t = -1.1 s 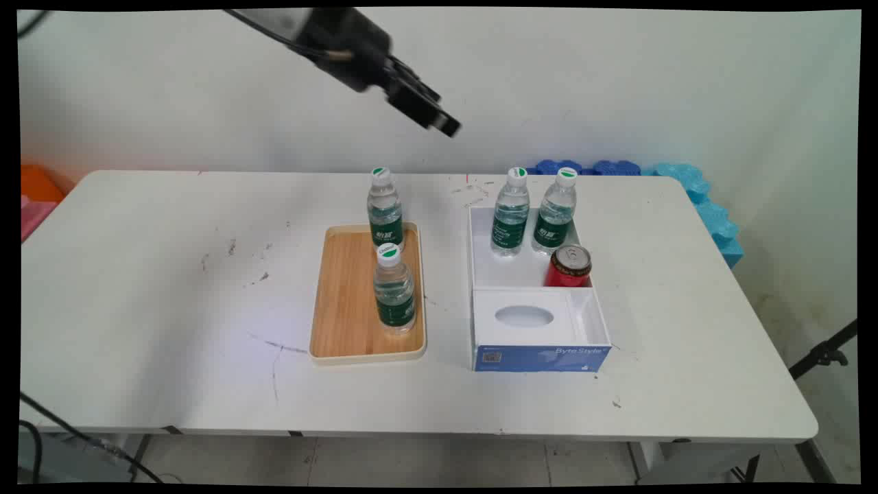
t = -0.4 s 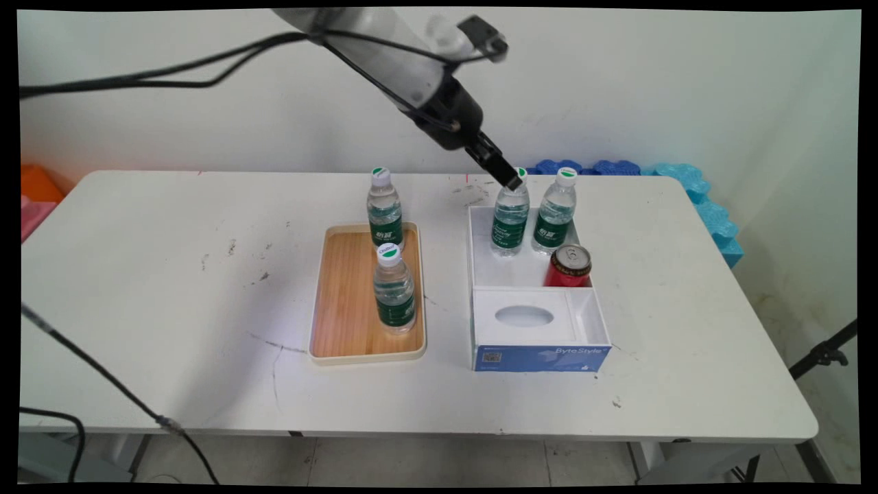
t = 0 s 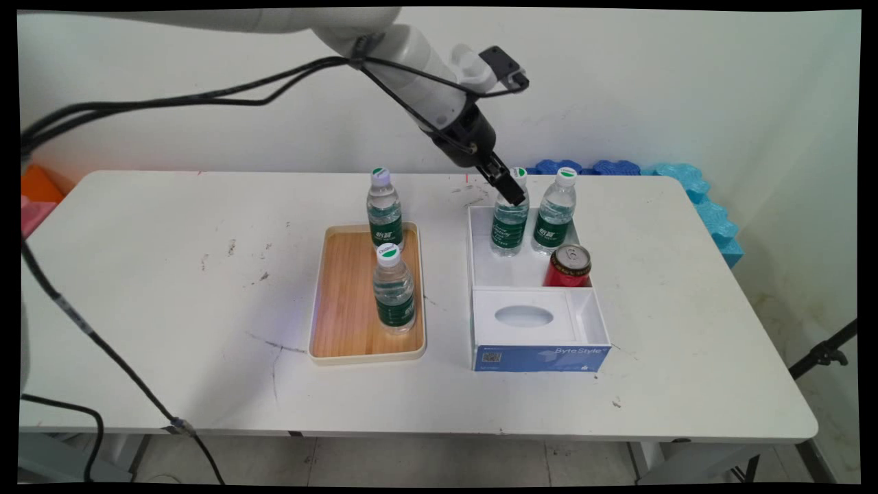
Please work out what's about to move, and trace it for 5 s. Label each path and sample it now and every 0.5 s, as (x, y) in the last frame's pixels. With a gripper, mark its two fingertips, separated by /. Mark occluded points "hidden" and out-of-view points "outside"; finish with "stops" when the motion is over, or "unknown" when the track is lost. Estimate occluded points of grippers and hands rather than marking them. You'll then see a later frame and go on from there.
clear water bottle with green label: (510, 215) (510, 215) (512, 215) (508, 214) (478, 200) (441, 182) (404, 164) (353, 188) (335, 212) (336, 220) (341, 222)
black robot gripper: (519, 200)/(508, 174) (522, 208)/(514, 183) (524, 210)/(519, 191) (520, 208)/(515, 190) (487, 193)/(485, 175) (447, 175)/(448, 157) (407, 157)/(411, 138) (352, 186)/(361, 165) (334, 211)/(341, 189) (336, 220)/(343, 199) (340, 223)/(345, 203)

